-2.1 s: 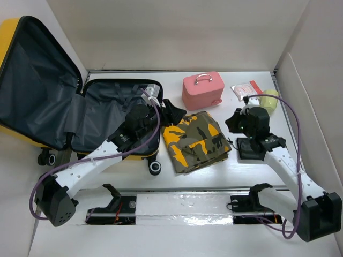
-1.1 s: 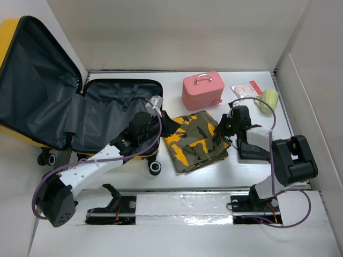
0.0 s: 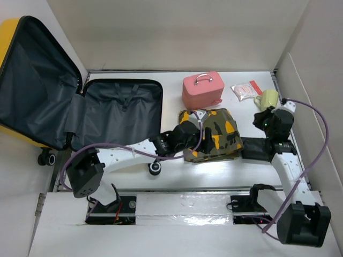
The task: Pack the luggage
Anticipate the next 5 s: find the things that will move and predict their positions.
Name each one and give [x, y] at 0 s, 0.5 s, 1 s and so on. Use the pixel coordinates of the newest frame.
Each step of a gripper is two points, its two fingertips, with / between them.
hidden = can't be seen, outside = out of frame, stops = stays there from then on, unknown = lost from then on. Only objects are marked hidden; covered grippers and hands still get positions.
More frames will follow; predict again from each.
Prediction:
clear packet with red header: [247, 90] [247, 90] [247, 90] [247, 90] [247, 87] [209, 84] [143, 85] [142, 112] stops
robot's left gripper: [203, 140]/[213, 143] [180, 128]/[189, 133] [150, 127]/[160, 130] [147, 127]/[156, 130] [143, 127]/[152, 129] [140, 125]/[149, 127] [129, 124]/[138, 125] [160, 126]/[168, 128] [225, 143]/[235, 151] [260, 150]/[265, 164] [260, 148]/[264, 161]
robot's right gripper: [256, 114]/[256, 114] [243, 95]/[252, 100] [236, 90]/[248, 93] [239, 97]/[245, 98] [241, 98]/[241, 98] [242, 51]/[242, 51] [150, 87]/[159, 84] [219, 80]/[219, 80] [273, 91]/[283, 94] [293, 105]/[309, 94] [273, 102]/[286, 93]

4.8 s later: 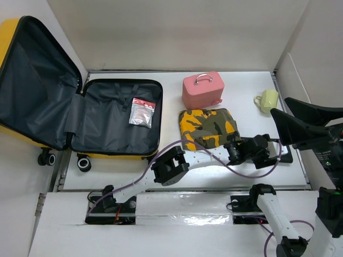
flat black pouch: [266, 150] [266, 151] [268, 150] [272, 99] [166, 70] [109, 95] [114, 115] stops
robot's left gripper: [263, 147]/[267, 161] [257, 153]/[260, 165] [260, 156]/[260, 156] [266, 108]/[266, 108] [153, 67]/[153, 67] [108, 94]/[108, 94] [105, 108]/[116, 104] [125, 102]/[125, 102] [140, 124]/[142, 125] [138, 127]/[141, 128] [138, 127]/[141, 128]
robot's right gripper: [277, 104]/[290, 94] [268, 98]/[280, 90] [266, 102]/[277, 94] [280, 111]/[292, 102] [261, 104]/[271, 98] [247, 105]/[256, 101] [242, 105]/[254, 101] [261, 95]/[263, 96] [267, 88]/[273, 92] [263, 85]/[276, 90] [253, 91]/[262, 93]

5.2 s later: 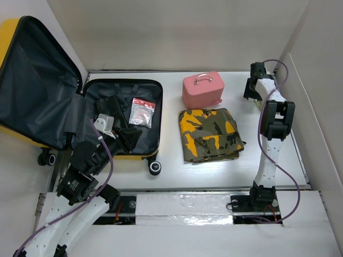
light green mug: [268, 101] [268, 101] [268, 101] [268, 101] [268, 101] [258, 113] [256, 112] [257, 110] [221, 103] [140, 114] [147, 123]
robot's left gripper: [138, 127]/[141, 128] [138, 127]/[141, 128] [139, 127]/[142, 129] [139, 127]/[143, 129] [139, 127]/[142, 128] [137, 128]/[140, 129] [136, 128]/[139, 129] [136, 128]/[139, 129] [132, 126]/[135, 127] [120, 124]/[123, 124] [119, 124]/[121, 124]
robot's right gripper: [250, 99]/[259, 100] [250, 101]/[258, 102] [252, 98]/[260, 99] [253, 95]/[264, 97] [250, 101]/[257, 103] [241, 112]/[246, 113] [241, 110]/[241, 110] [251, 101]/[251, 101] [208, 84]/[208, 84] [130, 109]/[130, 109] [135, 118]/[135, 118]

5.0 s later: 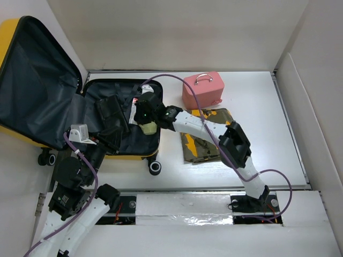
folded camouflage garment: [210, 135] [210, 135] [210, 135] [210, 135] [210, 135] [210, 135] [218, 134] [208, 130] [142, 103] [114, 114] [112, 118]
light green mug: [147, 123] [143, 127] [143, 127] [143, 127] [143, 127] [143, 127] [143, 127] [143, 127] [143, 127] [143, 129] [144, 131]
robot's left gripper: [119, 124]/[121, 124] [119, 124]/[122, 124] [121, 122]/[126, 122] [149, 118]/[149, 118] [179, 139]/[193, 141] [177, 139]/[191, 137] [195, 133]/[195, 132] [193, 119]/[193, 119] [116, 99]/[117, 99] [87, 113]/[87, 113] [82, 124]/[89, 113]
robot's right gripper: [135, 118]/[135, 118] [124, 126]/[131, 124] [122, 125]/[136, 119] [164, 116]/[164, 116] [222, 114]/[230, 113] [226, 120]/[236, 118] [224, 122]/[233, 120] [226, 120]/[235, 118] [226, 121]/[235, 120] [224, 122]/[233, 121] [227, 123]/[227, 123]

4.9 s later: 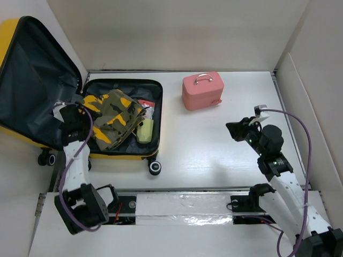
pink case with metal handle: [203, 91] [203, 91] [203, 91] [202, 91] [200, 89] [194, 79] [160, 68] [154, 84] [143, 90] [136, 95] [128, 98]
robot's left gripper: [83, 125]/[91, 113] [100, 110]/[100, 110] [133, 117]/[133, 117] [138, 122]/[140, 122] [135, 123]/[141, 123] [131, 119]/[136, 119] [122, 117]/[126, 116] [118, 117]/[122, 116] [117, 117]/[121, 116] [112, 116]/[116, 115] [103, 116]/[114, 112]
robot's right gripper: [226, 123]/[228, 123] [216, 118]/[216, 118] [193, 82]/[205, 86] [193, 74]/[200, 81] [194, 73]/[195, 74] [182, 70]/[183, 70] [140, 69]/[141, 68] [144, 88]/[144, 87] [128, 92]/[129, 92] [116, 107]/[118, 105] [110, 138]/[119, 123]

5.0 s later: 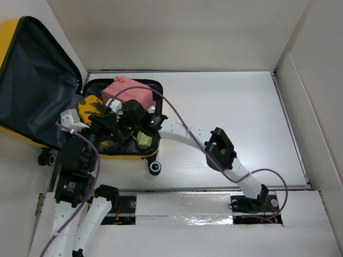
yellow Pikachu suitcase: [76, 96] [76, 96] [76, 96] [76, 96] [76, 96] [76, 96] [76, 96] [90, 96] [112, 104] [119, 111] [123, 111]
robot's left gripper: [103, 116]/[114, 112] [104, 108]/[104, 108] [77, 129]/[79, 126] [48, 140]/[55, 127] [47, 151]/[51, 142] [40, 145]/[43, 136] [40, 138]/[40, 138] [71, 123]/[71, 123] [106, 126]/[109, 125] [85, 93]/[90, 89] [54, 114]/[57, 110]
robot's right gripper: [110, 138]/[119, 123] [159, 103]/[159, 103] [193, 115]/[193, 115] [193, 116]/[193, 116] [192, 118]/[192, 118] [194, 117]/[194, 117] [199, 117]/[199, 117] [198, 119]/[198, 119] [198, 117]/[198, 117] [199, 116]/[199, 116] [200, 115]/[200, 115]

